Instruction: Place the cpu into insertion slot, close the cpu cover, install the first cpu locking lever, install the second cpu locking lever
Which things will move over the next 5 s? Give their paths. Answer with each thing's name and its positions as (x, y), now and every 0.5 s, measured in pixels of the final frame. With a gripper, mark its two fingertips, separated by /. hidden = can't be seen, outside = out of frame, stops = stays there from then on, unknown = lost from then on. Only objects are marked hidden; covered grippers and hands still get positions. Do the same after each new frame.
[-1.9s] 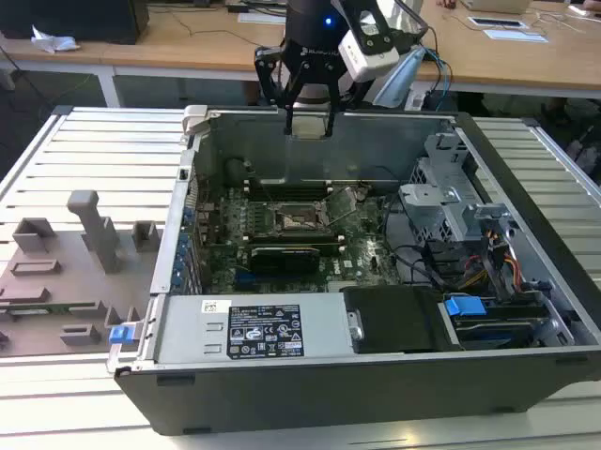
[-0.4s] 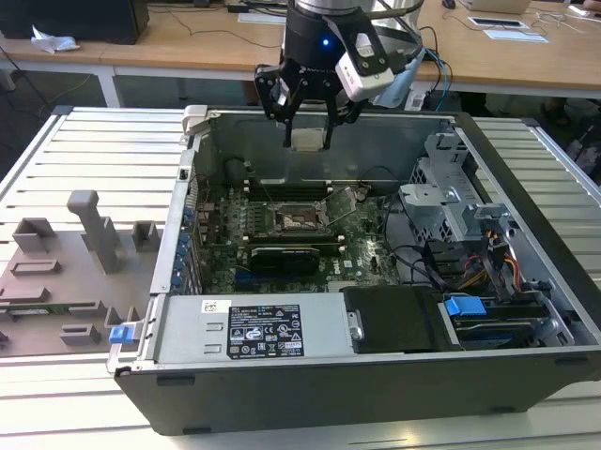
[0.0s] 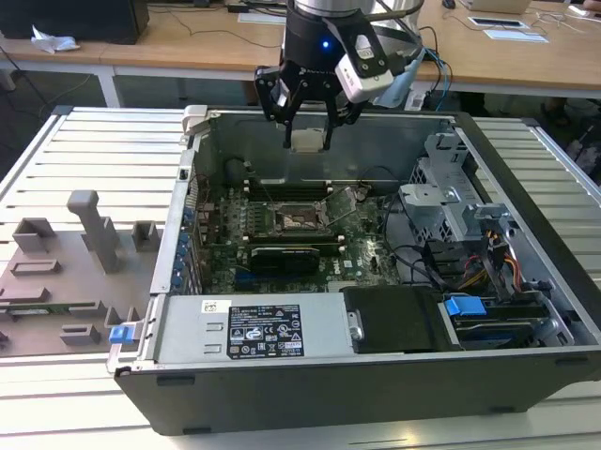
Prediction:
square silver CPU: (307, 141) (306, 143) (307, 146) (309, 149) (311, 151) (312, 155) (312, 159) (312, 164) (311, 167) (311, 171) (311, 175)
gripper: (323, 150)/(290, 149) (323, 153)/(290, 152) (322, 157)/(290, 156) (324, 156)/(293, 155) (327, 158)/(296, 157) (328, 161)/(297, 161) (327, 167)/(297, 166) (327, 170)/(297, 169) (326, 174)/(297, 173) (326, 177)/(296, 176) (326, 181)/(296, 180)

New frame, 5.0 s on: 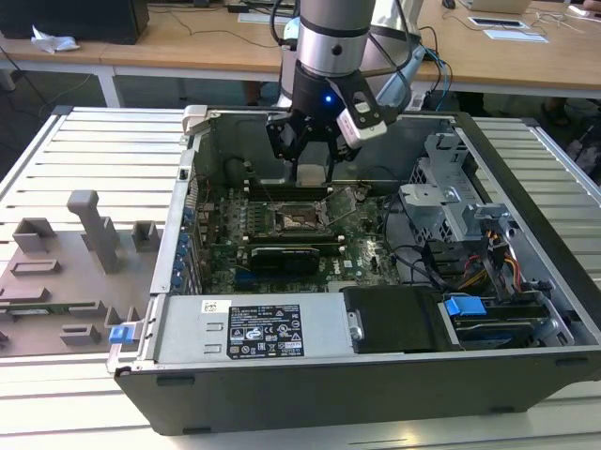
square silver CPU: (311, 175) (310, 179) (309, 184) (306, 190) (304, 197) stops
gripper: (326, 181)/(296, 180) (325, 184)/(296, 184) (325, 189)/(296, 189) (322, 196)/(294, 196) (318, 203)/(290, 202) (317, 206)/(289, 205) stops

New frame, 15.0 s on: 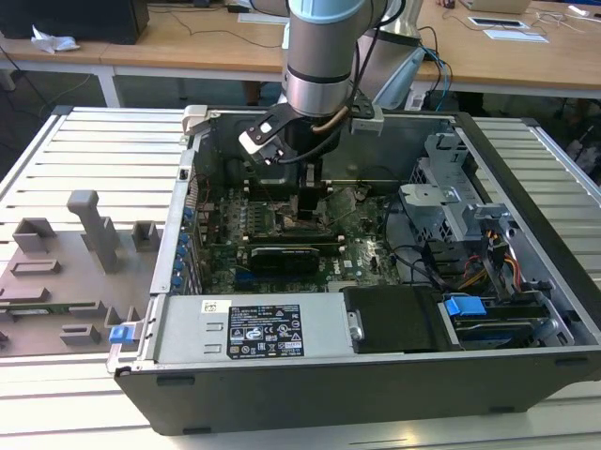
square silver CPU: (304, 203) (304, 205) (304, 207) (303, 208) (299, 209) (296, 210) (295, 212) stops
gripper: (305, 219)/(305, 200) (305, 221)/(305, 201) (305, 223)/(305, 204) (304, 224)/(302, 205) (299, 224)/(296, 205) (294, 227)/(292, 207) (294, 230)/(292, 210) (293, 231)/(291, 212) (295, 231)/(293, 212) (300, 230)/(298, 211) (300, 230)/(298, 211)

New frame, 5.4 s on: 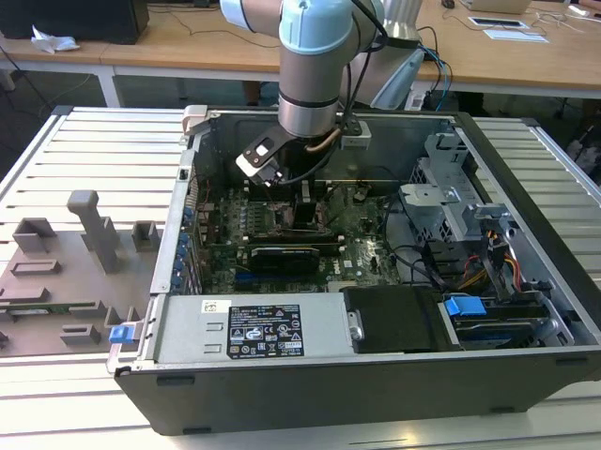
gripper: (300, 231)/(297, 211) (300, 231)/(297, 212) (300, 232)/(297, 210) (300, 230)/(297, 208) (299, 230)/(296, 208) (299, 230)/(296, 208) (298, 229)/(296, 208) (299, 225)/(296, 203) (299, 220)/(296, 198) (299, 203)/(298, 196) (299, 191)/(299, 191)

